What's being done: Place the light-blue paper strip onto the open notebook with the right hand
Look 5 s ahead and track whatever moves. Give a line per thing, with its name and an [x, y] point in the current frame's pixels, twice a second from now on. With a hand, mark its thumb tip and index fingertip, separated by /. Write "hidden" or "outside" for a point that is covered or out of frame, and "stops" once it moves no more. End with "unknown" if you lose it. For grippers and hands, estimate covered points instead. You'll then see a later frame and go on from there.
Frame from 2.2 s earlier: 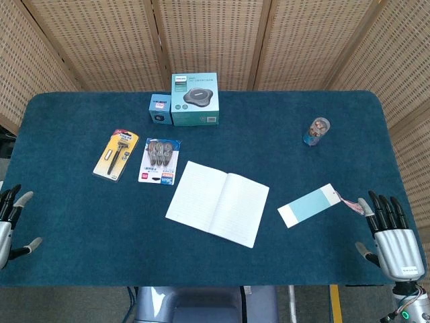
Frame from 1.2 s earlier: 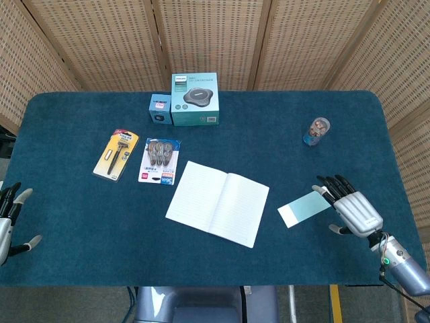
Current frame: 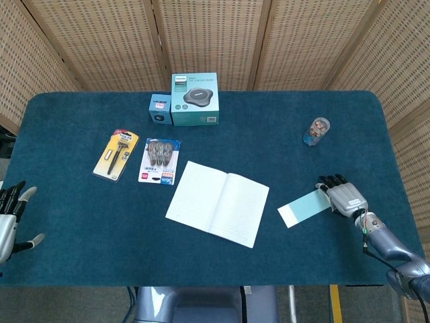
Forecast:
light-blue paper strip: [309, 205] [312, 206] [325, 214] [325, 214] [325, 214] [325, 214] [325, 214] [324, 214] [323, 215] [320, 210] [300, 200]
right robot hand: [333, 211]/[316, 186] [338, 213]/[322, 189] [356, 221]/[342, 200] [347, 215]/[332, 193] [338, 227]/[321, 195] [333, 226]/[317, 199] [332, 227]/[316, 199] [331, 227]/[315, 200] [330, 227]/[315, 201] [327, 222]/[312, 196] [309, 210]/[293, 185]

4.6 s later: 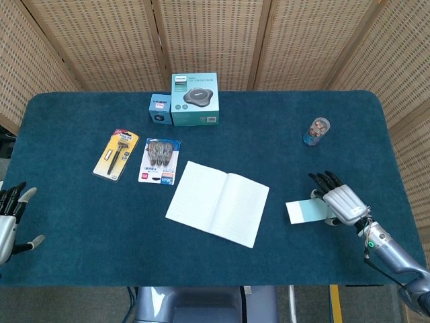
light-blue paper strip: [319, 209] [295, 197] [239, 190] [220, 188] [215, 192] [216, 192] [200, 196] [200, 196] [201, 195] [203, 194] [207, 193]
left robot hand: [44, 236]/[36, 188] [42, 234]/[34, 187] [42, 228]/[34, 180] [43, 226]/[35, 179] [42, 226]/[33, 178] [42, 225]/[33, 178] [42, 226]/[34, 178] [43, 226]/[35, 179] stops
right robot hand: [326, 221]/[312, 195] [305, 208]/[288, 183] [240, 196]/[224, 180] [216, 196]/[202, 184] [210, 204]/[195, 192] [210, 207]/[195, 196] [207, 202]/[184, 186] [206, 204]/[183, 189] [207, 214]/[186, 204] [209, 223]/[189, 216] [215, 225]/[197, 218]

